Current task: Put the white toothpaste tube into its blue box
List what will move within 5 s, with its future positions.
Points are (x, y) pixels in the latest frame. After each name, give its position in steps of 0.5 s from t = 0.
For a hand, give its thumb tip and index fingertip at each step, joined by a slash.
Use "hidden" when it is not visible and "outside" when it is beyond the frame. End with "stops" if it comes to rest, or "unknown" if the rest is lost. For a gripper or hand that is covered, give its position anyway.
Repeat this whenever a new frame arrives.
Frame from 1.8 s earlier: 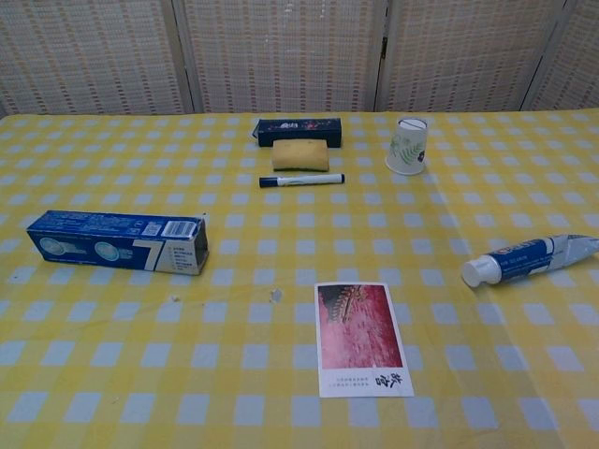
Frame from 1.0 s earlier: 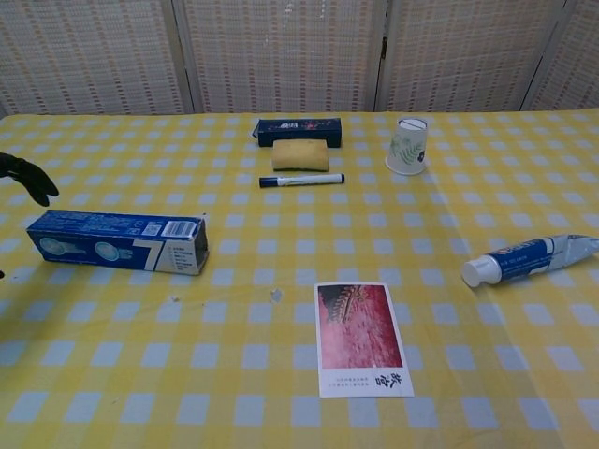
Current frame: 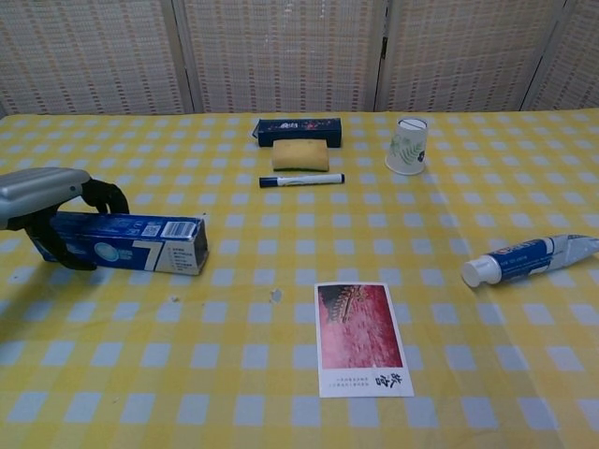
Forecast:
blue toothpaste box: (118, 242) (110, 250) (103, 249) (86, 229) (37, 195) (26, 196) (24, 185) (19, 175) (15, 168) (18, 171) (40, 175)
white and blue toothpaste tube: (531, 259) (531, 259) (531, 259) (531, 259) (531, 259) (531, 259) (531, 259) (531, 260) (529, 249) (512, 213) (489, 123)
left robot hand: (95, 268)/(106, 218) (101, 269)/(82, 227) (95, 269)/(73, 226) (80, 251)/(46, 210) (0, 227)/(0, 178) (0, 227)/(0, 178) (0, 215)/(0, 168) (0, 205)/(0, 159) (0, 199)/(0, 152) (0, 203)/(0, 154) (20, 213)/(7, 154)
right robot hand: outside outside outside outside outside (582, 243)/(516, 188) (547, 266)/(499, 230) (529, 274)/(495, 253) (522, 262)/(498, 243) (507, 219)/(491, 188) (504, 95)/(492, 63)

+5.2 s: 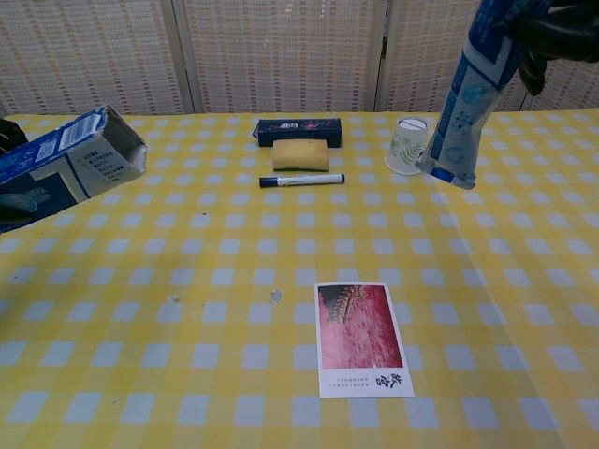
blue toothpaste box: (52, 176) (122, 189) (181, 215) (220, 206) (222, 196) (212, 161) (204, 145) (181, 120) (152, 95) (175, 109) (170, 105)
white and blue toothpaste tube: (481, 77) (407, 39) (350, 14) (318, 17) (285, 21) (260, 47) (247, 53) hidden hidden hidden hidden
left robot hand: (33, 216)/(11, 152) (112, 241)/(96, 170) (160, 279)/(155, 187) (202, 281)/(185, 182) (210, 272)/(191, 178) (197, 235)/(177, 150) (189, 213)/(168, 136) (171, 183)/(145, 112) (151, 147)/(117, 89) (165, 175)/(139, 108) (159, 171)/(133, 103)
right robot hand: (507, 28)/(496, 0) (440, 0)/(426, 0) (379, 0)/(365, 0) (346, 0)/(329, 0) (318, 0)/(299, 0) (304, 0)/(285, 0) (314, 0)/(282, 0) (323, 0)/(271, 0) (370, 0)/(304, 0) (365, 0)/(285, 0) (360, 19)/(279, 0)

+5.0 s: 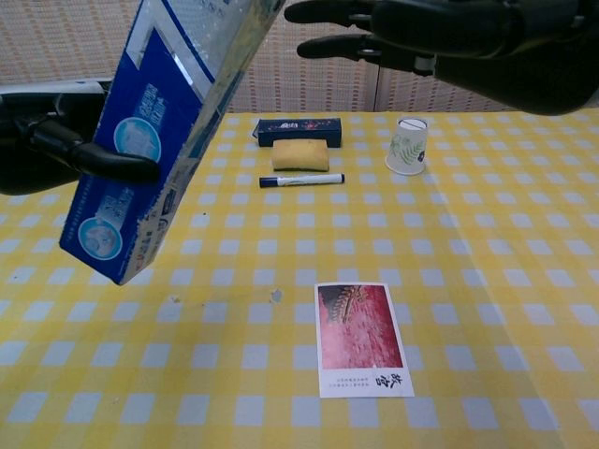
blue toothpaste box: (170, 105) (169, 109) (171, 113) (167, 118) (165, 140) (164, 149) (141, 122) (80, 83) (75, 126) (84, 224) (95, 282)
left robot hand: (159, 171)/(133, 103) (156, 176)/(132, 107) (160, 176)/(136, 107) (157, 174)/(137, 105) (156, 186)/(139, 113) (155, 190)/(141, 116) (138, 161)/(114, 93) (85, 101)/(51, 47) (77, 159)/(47, 95) (79, 254)/(73, 192) (90, 305)/(78, 256)
right robot hand: (360, 19)/(279, 0) (380, 19)/(290, 0) (367, 48)/(277, 0) (338, 86)/(261, 0) (331, 129)/(252, 6) (336, 147)/(258, 23) (396, 80)/(314, 0) outside outside outside outside

